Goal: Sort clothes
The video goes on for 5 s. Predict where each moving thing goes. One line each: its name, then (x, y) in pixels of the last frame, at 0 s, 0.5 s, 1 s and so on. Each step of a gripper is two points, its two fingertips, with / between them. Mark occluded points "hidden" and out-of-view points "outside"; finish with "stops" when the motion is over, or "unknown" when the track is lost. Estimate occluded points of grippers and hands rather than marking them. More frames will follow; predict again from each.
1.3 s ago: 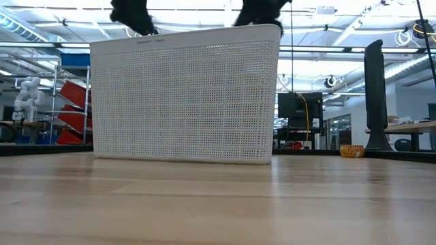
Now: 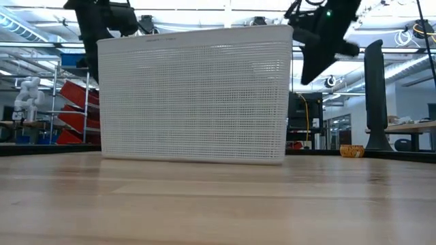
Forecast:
white perforated basket: (194, 97) (207, 97) (217, 97) (225, 97) stops
left gripper: (102, 91)/(106, 90) (115, 91)/(118, 89) (125, 91)/(128, 89) (129, 85)/(132, 83) (119, 55)/(121, 53) (120, 18)/(121, 15) (119, 3)/(121, 1) (109, 1)/(111, 0) (99, 4)/(100, 1) (105, 22)/(105, 19) (113, 45)/(113, 41)
right gripper: (305, 84)/(302, 83) (305, 87)/(301, 85) (307, 86)/(304, 84) (312, 82)/(308, 79) (316, 63)/(313, 61) (317, 29)/(316, 27) outside outside (364, 14)/(365, 10) (370, 22)/(372, 17) (376, 32)/(378, 27)

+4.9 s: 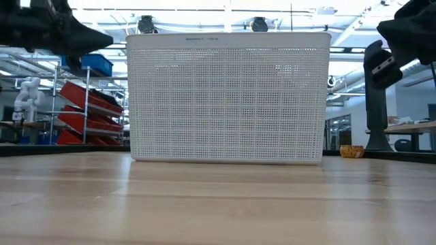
left gripper: (112, 42)/(112, 38) (116, 59)/(116, 55) (113, 63)/(113, 59) stops
right gripper: (377, 30)/(379, 25) (370, 46)/(372, 41) (358, 64)/(359, 60) (356, 68)/(356, 64) stops

